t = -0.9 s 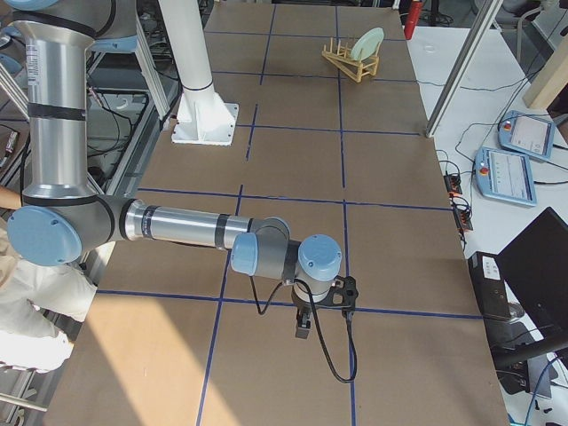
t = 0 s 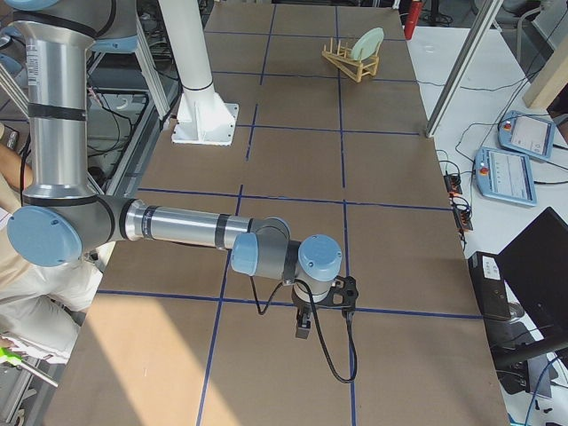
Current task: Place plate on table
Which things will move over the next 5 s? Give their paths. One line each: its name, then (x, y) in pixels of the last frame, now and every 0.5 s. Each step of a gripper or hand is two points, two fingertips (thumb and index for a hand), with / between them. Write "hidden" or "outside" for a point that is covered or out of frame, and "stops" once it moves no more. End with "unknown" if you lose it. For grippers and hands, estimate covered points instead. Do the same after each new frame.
pale green plate: (367, 44) (367, 44) (367, 44) (367, 44) (367, 44) (367, 44) (366, 44) (357, 50) (324, 79) (306, 92) (301, 95)
right gripper: outside outside (359, 14)/(357, 11) (368, 22)/(365, 19) (377, 32)/(374, 29) (379, 32)/(376, 29) (380, 31)/(377, 29) (373, 39)/(370, 37) (336, 81)/(335, 78) (319, 98)/(319, 94) (316, 98)/(316, 95)
human hand: (14, 345)/(4, 359) (21, 343)/(8, 357) (21, 336)/(9, 349) (23, 334)/(12, 348) (26, 334)/(17, 348) (24, 333)/(16, 347) (23, 332)/(14, 345) (20, 331)/(12, 344) (15, 330)/(7, 343) stops

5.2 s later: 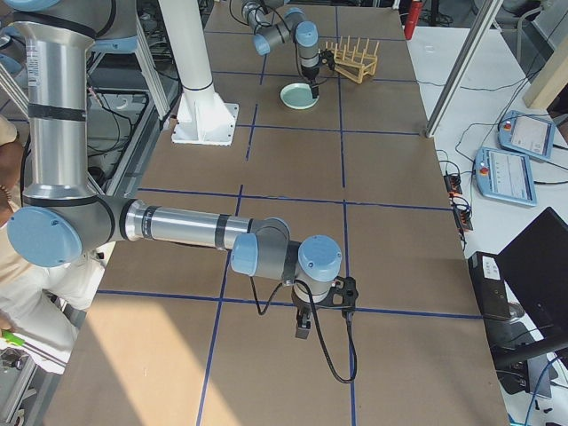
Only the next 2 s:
right gripper: (315, 99)/(315, 95) (334, 62)/(334, 57) outside outside outside
human hand: (13, 328)/(4, 342) (10, 329)/(2, 342) (16, 324)/(6, 334) (20, 319)/(9, 328) outside

